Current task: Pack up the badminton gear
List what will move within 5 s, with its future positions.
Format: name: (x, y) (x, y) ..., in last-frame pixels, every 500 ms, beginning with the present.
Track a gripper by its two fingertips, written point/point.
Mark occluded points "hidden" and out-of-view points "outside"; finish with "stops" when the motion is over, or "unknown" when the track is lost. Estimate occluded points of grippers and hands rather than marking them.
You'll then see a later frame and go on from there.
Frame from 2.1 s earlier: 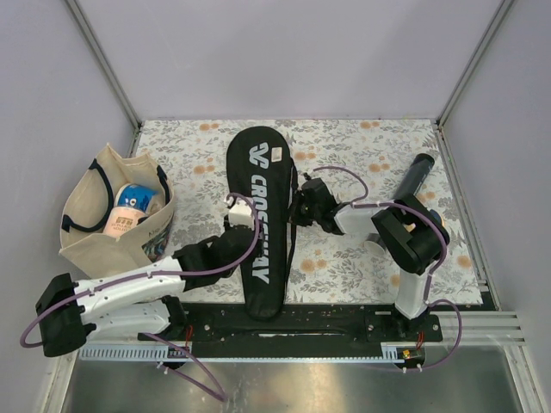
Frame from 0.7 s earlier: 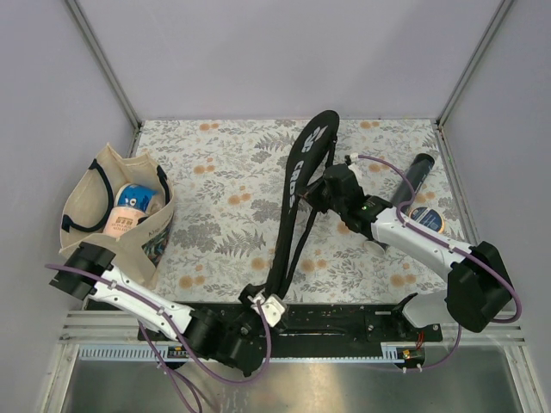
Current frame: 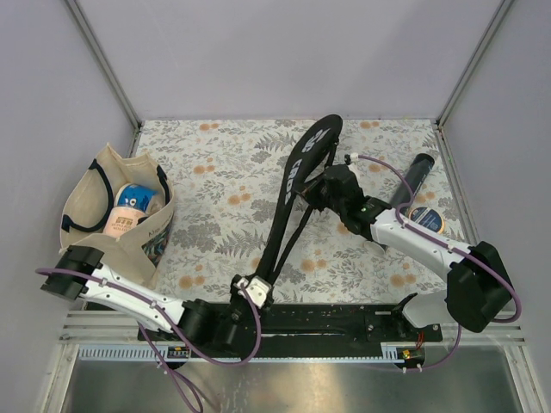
robot's left gripper: (257, 275)/(273, 285) (258, 272)/(266, 277) (255, 271)/(263, 277) (254, 271)/(263, 277) (254, 272)/(262, 278) (255, 272)/(264, 277) (253, 269)/(262, 275) stops
robot's right gripper: (296, 187)/(296, 187) (302, 179)/(310, 183) (349, 154)/(360, 160) (340, 164)/(346, 168) (336, 144)/(337, 146) (330, 135)/(334, 143) (330, 134)/(342, 145) (331, 129)/(339, 140) (366, 134)/(372, 139) (357, 148)/(361, 153) (351, 144)/(353, 150)

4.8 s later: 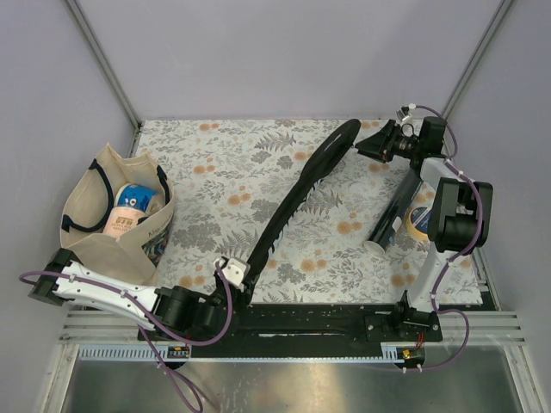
black Crossway racket bag: (303, 193) (303, 193) (303, 193) (304, 192) (304, 192) (307, 190) (312, 186) (316, 183) (319, 182) (318, 182) (316, 190)
robot's left gripper: (250, 268)/(258, 273) (251, 269)/(259, 274) (251, 269)/(259, 274) (251, 268)/(260, 273) (254, 268)/(262, 273) (256, 268)/(265, 274) (260, 263)/(269, 268) (264, 260)/(272, 265) (263, 260)/(272, 265) (267, 261)/(276, 266) (265, 263)/(280, 273)
robot's right gripper: (355, 145)/(357, 151) (349, 141)/(350, 144) (350, 142)/(350, 143) (349, 147)/(349, 147) (340, 151)/(340, 151) (320, 172)/(320, 172) (293, 213)/(293, 213) (276, 253)/(276, 253) (263, 270)/(263, 270) (286, 251)/(300, 251) (329, 230)/(355, 232)

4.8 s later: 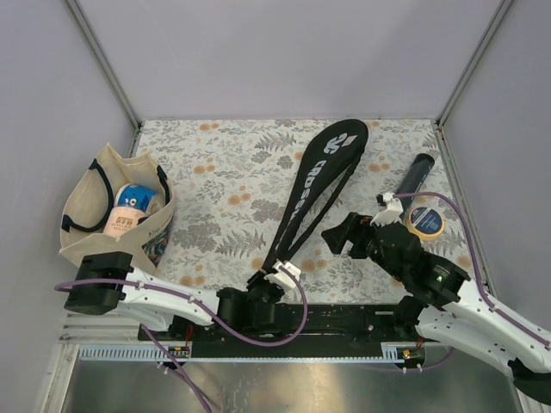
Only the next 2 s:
black Crossway racket bag: (318, 184) (312, 201) stops
robot's left gripper: (268, 265)/(277, 270) (259, 258)/(284, 273) (237, 218)/(269, 228) (226, 215)/(257, 224) (226, 216)/(257, 225)
robot's right gripper: (321, 232)/(345, 234) (336, 232)/(366, 234) (351, 223)/(381, 225) (363, 220)/(392, 223) (363, 222)/(392, 225)

